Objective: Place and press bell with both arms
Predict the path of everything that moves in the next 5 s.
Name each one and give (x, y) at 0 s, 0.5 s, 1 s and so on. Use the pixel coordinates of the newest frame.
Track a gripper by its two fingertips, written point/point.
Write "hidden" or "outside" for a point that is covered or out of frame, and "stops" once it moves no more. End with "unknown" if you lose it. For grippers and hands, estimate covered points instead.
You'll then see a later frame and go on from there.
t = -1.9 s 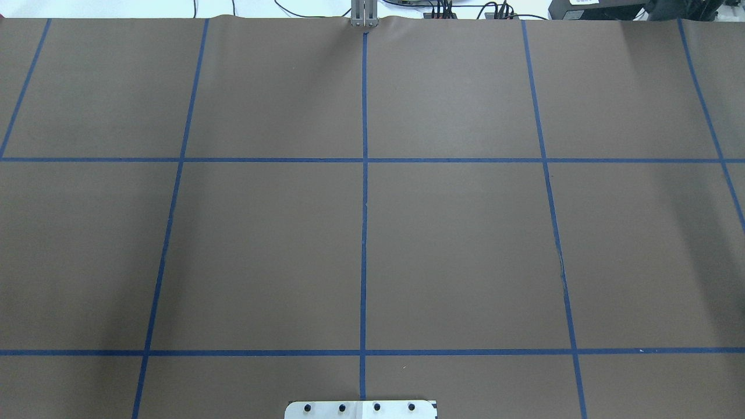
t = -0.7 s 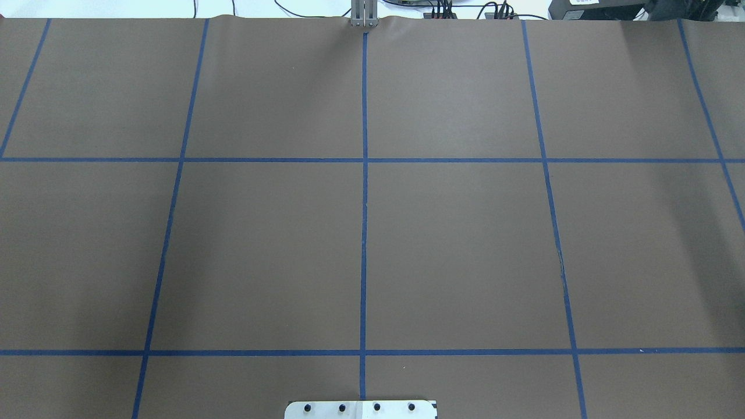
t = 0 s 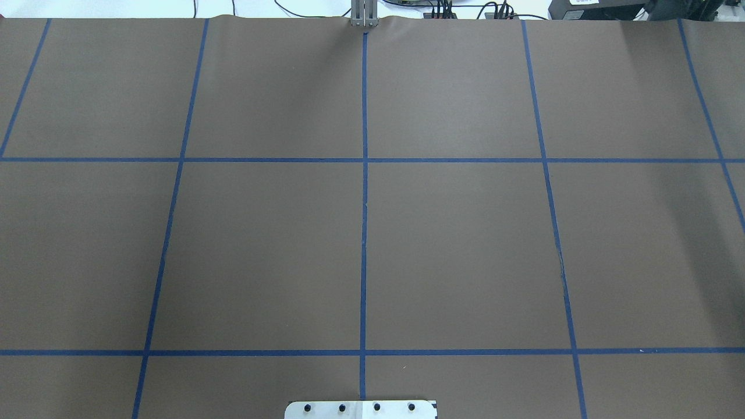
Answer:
robot's left gripper: outside outside outside/(9, 268) outside outside outside outside stops

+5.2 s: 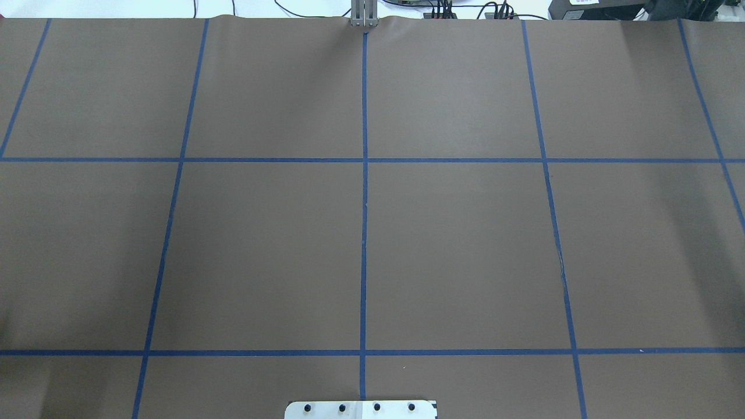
robot's left gripper: outside outside outside outside outside outside (81, 129)/(120, 118) (195, 97)/(232, 95) (266, 105)/(300, 109) (324, 118)/(354, 122) (341, 130)/(369, 135)

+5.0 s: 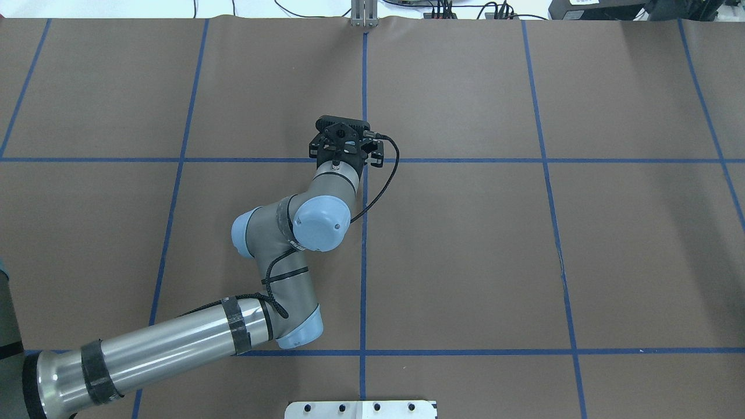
robot's left gripper: (340, 129)/(369, 134) (349, 138)/(377, 143) (352, 144)/(380, 149) (353, 152)/(380, 157) (355, 155)/(384, 161) (356, 142)/(396, 149) (328, 84)/(368, 93) (243, 55)/(282, 68) (127, 72)/(164, 89) (17, 114)/(54, 132) outside
robot's right gripper: outside outside outside outside outside outside outside (637, 107)/(679, 103) (509, 97)/(551, 98) (445, 120)/(452, 121) (407, 139)/(407, 139)

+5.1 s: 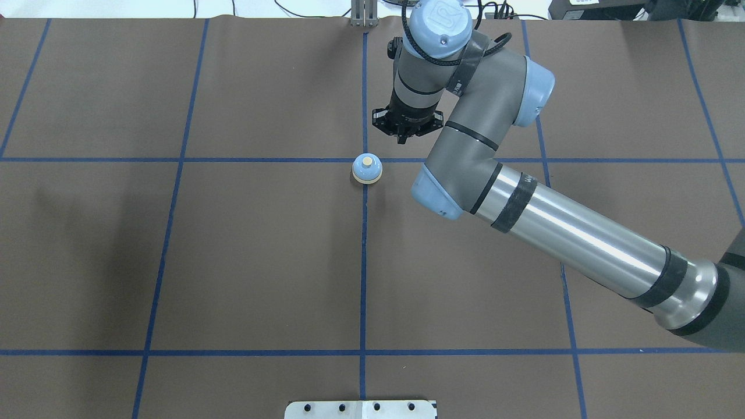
robot's right gripper: (401, 141)/(401, 141) (376, 145)/(376, 145) (365, 150)/(365, 150) (366, 155)/(366, 155) (368, 158)/(368, 158) (367, 162)/(367, 162) (367, 163)/(367, 163) (363, 148)/(363, 148) (408, 127)/(433, 128) (545, 117)/(587, 108) (694, 134)/(734, 122)

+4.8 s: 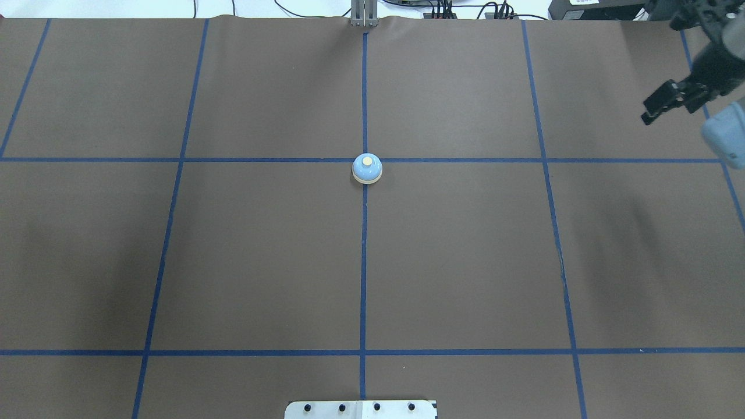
robot's right gripper: (644, 125)/(684, 114) outside outside outside outside outside outside stops

